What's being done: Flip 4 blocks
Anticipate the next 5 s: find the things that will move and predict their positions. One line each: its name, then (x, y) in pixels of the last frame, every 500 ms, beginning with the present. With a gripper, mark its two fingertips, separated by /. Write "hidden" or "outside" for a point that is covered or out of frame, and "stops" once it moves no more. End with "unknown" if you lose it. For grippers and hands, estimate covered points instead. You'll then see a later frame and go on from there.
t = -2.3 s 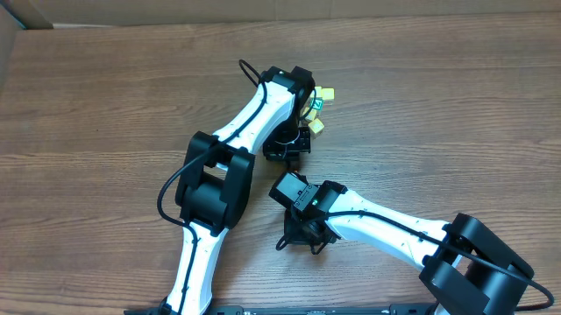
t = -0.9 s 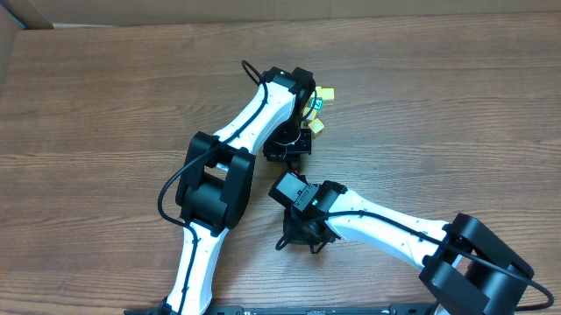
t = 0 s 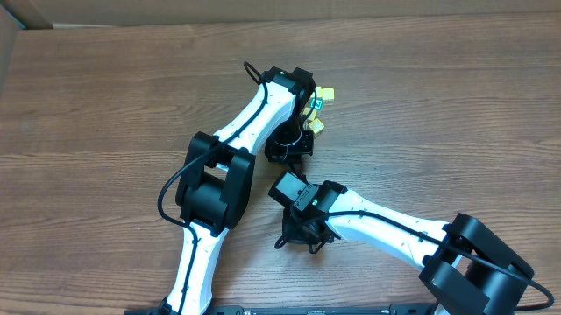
robot's left gripper: (296, 170)/(296, 170) (297, 170)/(297, 170) (271, 126)/(274, 126) (181, 123)/(219, 105) (179, 112)/(216, 94) stops
robot's right gripper: (300, 236)/(300, 236) (299, 236)/(299, 236) (296, 206)/(303, 206) (369, 134)/(412, 145) (399, 121)/(440, 139) (399, 121)/(440, 139) (420, 100)/(465, 121) (499, 104)/(557, 124) (503, 166)/(559, 172) (443, 172)/(501, 161) (416, 176)/(464, 170)

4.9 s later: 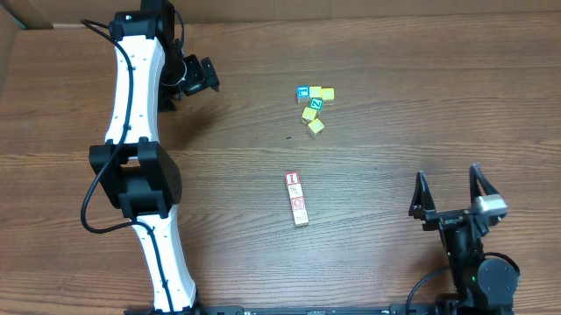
robot's left gripper: (179, 109)/(216, 91) (179, 109)/(216, 91) (179, 109)/(216, 91) (178, 107)/(215, 88) (109, 75)/(163, 49) (90, 152)/(150, 129) (125, 215)/(177, 197) (119, 186)/(171, 184) (120, 173)/(172, 176) (150, 174)/(193, 172) (165, 188)/(207, 183)

